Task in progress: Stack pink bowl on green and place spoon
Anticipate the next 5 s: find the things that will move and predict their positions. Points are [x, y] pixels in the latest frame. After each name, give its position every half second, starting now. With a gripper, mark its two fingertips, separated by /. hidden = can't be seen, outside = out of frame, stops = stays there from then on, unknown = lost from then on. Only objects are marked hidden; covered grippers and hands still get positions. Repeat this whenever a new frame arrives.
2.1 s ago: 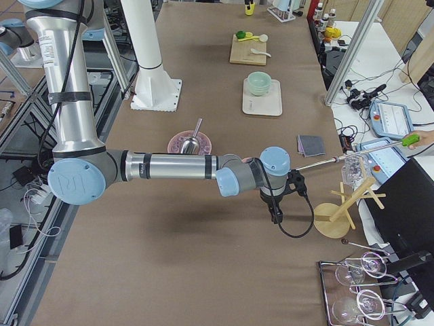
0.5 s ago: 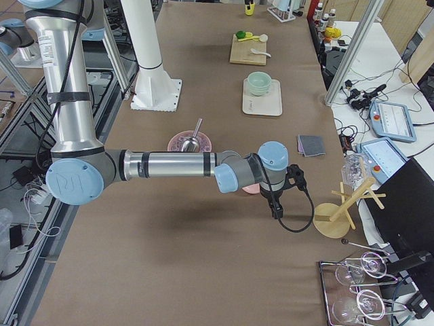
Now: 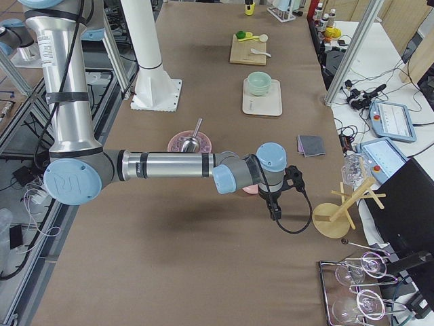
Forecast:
small pink bowl: [252, 182] [252, 182] [252, 182] [252, 182] [252, 181] [252, 181] [252, 180] [262, 152] [266, 119] [265, 83] [262, 77]
robot's left gripper: [251, 4]/[249, 9] [251, 3]/[248, 7] [250, 3]/[247, 7] [249, 3]/[246, 7] [249, 3]/[246, 8] [249, 3]/[246, 8] [249, 3]/[246, 8] [251, 4]/[250, 8] [255, 14]/[255, 18] [262, 27]/[261, 32] [265, 38]/[264, 44]
robot's right gripper: [265, 195]/[273, 216] [265, 197]/[272, 219] [261, 198]/[268, 220] [259, 186]/[265, 207] [255, 179]/[260, 198] [252, 181]/[256, 196] [252, 188]/[253, 193] [261, 169]/[261, 170] [268, 119]/[268, 120] [260, 90]/[260, 90] [257, 79]/[257, 79]

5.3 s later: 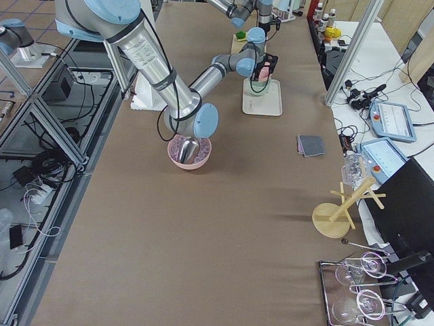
robot's left gripper: [263, 44]/[262, 50] [263, 48]/[261, 54] [262, 51]/[261, 54] [261, 53]/[261, 54] [264, 54]/[264, 54] [264, 51]/[264, 51] [263, 48]/[263, 52] [262, 51]/[260, 58] [261, 53]/[261, 58] stops
robot's right gripper: [257, 80]/[256, 81] [257, 81]/[257, 81] [258, 78]/[256, 82] [266, 66]/[260, 79] [269, 69]/[263, 84] [269, 80]/[263, 95] [271, 94]/[267, 110] [268, 100]/[264, 117] [266, 109]/[262, 126] stops

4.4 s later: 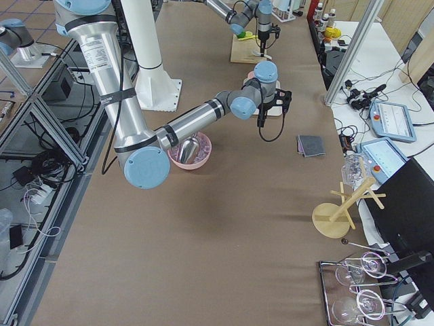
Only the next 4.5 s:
white spoon: [260, 54] [265, 56] [269, 59] [269, 69] [269, 77] stops
robot's left gripper: [262, 54]/[262, 56] [264, 55]/[263, 56] [268, 60]/[268, 61] [263, 71]/[264, 72] [264, 67]/[265, 71] [270, 50]/[269, 56] [269, 21]/[265, 26] outside/[258, 5] outside outside
robot's right gripper: [266, 109]/[262, 126] [267, 110]/[262, 127] [268, 122]/[265, 140] [266, 132]/[264, 151] [267, 133]/[264, 152] [267, 141]/[265, 161] [264, 172]/[266, 194] [256, 197]/[261, 220] [255, 200]/[262, 223] [253, 202]/[261, 224]

